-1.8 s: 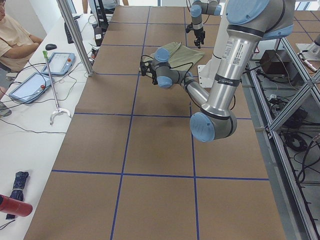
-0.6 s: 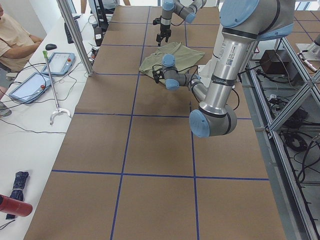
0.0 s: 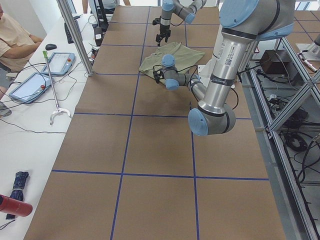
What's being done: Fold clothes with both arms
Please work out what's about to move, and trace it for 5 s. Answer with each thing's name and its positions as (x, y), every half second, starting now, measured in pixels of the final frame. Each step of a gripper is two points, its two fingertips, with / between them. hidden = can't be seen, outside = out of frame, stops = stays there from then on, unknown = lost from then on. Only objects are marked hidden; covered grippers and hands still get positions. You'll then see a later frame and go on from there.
olive green shirt: (173, 60) (173, 60) (173, 60) (172, 60) (167, 63) (158, 67) (149, 71) (147, 73) stops
robot's left gripper: (170, 87)/(167, 80) (170, 88)/(168, 82) (170, 88)/(169, 85) (167, 87)/(167, 86) (146, 88)/(146, 88) (119, 81)/(119, 80) (115, 80)/(115, 78) (118, 80)/(118, 73) (122, 86)/(123, 78) (125, 90)/(125, 82) (125, 93)/(126, 85)
robot's right gripper: (160, 46)/(166, 43) (159, 47)/(166, 43) (159, 47)/(166, 43) (158, 46)/(165, 42) (158, 46)/(165, 42) (157, 45)/(164, 42) (156, 45)/(163, 42) (156, 45)/(162, 42) (157, 49)/(163, 45) (166, 58)/(167, 52) (174, 62)/(170, 56)

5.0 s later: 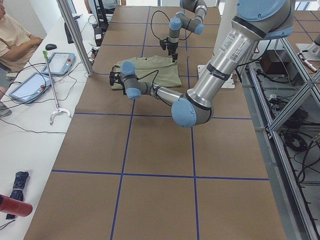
robot's right gripper: (174, 62)/(170, 56) (177, 64)/(173, 58) (176, 65)/(173, 60) (176, 65)/(174, 62) (176, 65)/(175, 63) (172, 61)/(172, 60) (176, 58)/(175, 58) (178, 59)/(177, 56) (177, 60)/(177, 56) (173, 62)/(176, 59) (171, 60)/(175, 57)

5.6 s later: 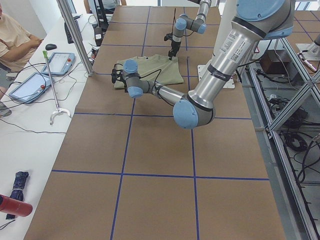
robot's left gripper: (127, 91)/(127, 82) (127, 91)/(127, 82) (127, 91)/(127, 82) (134, 87)/(133, 79) (154, 82)/(152, 73) (166, 81)/(163, 72) (175, 83)/(172, 76) (182, 85)/(179, 78) (183, 87)/(181, 81) (182, 83)/(182, 83) (186, 81)/(186, 81)
robot's right gripper: (171, 60)/(175, 57) (172, 60)/(174, 58) (173, 59)/(173, 59) (173, 58)/(174, 58) (176, 59)/(176, 59) (179, 60)/(179, 60) stops

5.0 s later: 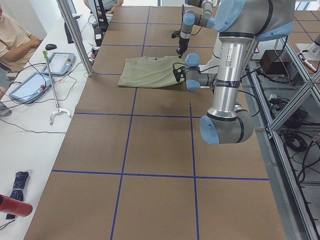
olive green shirt: (151, 72) (151, 72) (148, 73) (144, 73) (141, 72) stops
robot's left gripper: (186, 81)/(186, 81) (185, 76)/(185, 76) (162, 69)/(162, 68) (142, 73)/(142, 72) (132, 76)/(132, 75) (127, 79)/(127, 79) (121, 81)/(120, 79) (110, 87)/(111, 76) (111, 98)/(115, 87) (105, 111)/(113, 100) (103, 121)/(112, 110)
robot's right gripper: (180, 58)/(181, 58) (183, 56)/(183, 56) (170, 50)/(170, 50) (150, 52)/(151, 52) (139, 55)/(139, 55) (135, 56)/(135, 55) (130, 56)/(132, 55) (124, 47)/(128, 42) (126, 36)/(129, 31) (135, 24)/(137, 20) (145, 18)/(146, 14)

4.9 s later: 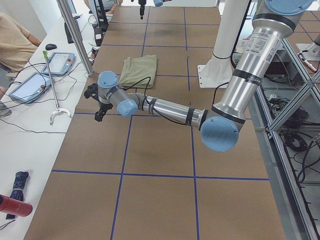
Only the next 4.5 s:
reacher stick with green handle and white claw: (54, 93) (54, 93) (54, 93) (54, 93) (54, 92) (53, 90) (52, 89) (49, 86) (46, 83) (43, 80)
robot's left gripper: (101, 120)/(110, 109) (113, 128)/(122, 116) (126, 135)/(134, 122) (126, 141)/(133, 127) (122, 161)/(131, 146) (122, 166)/(131, 151) stops
robot's right gripper: (143, 20)/(144, 16) (150, 14)/(151, 10) (153, 14)/(154, 9) (155, 13)/(156, 9) (157, 12)/(157, 7) (157, 12)/(157, 7) (158, 11)/(159, 6) stops

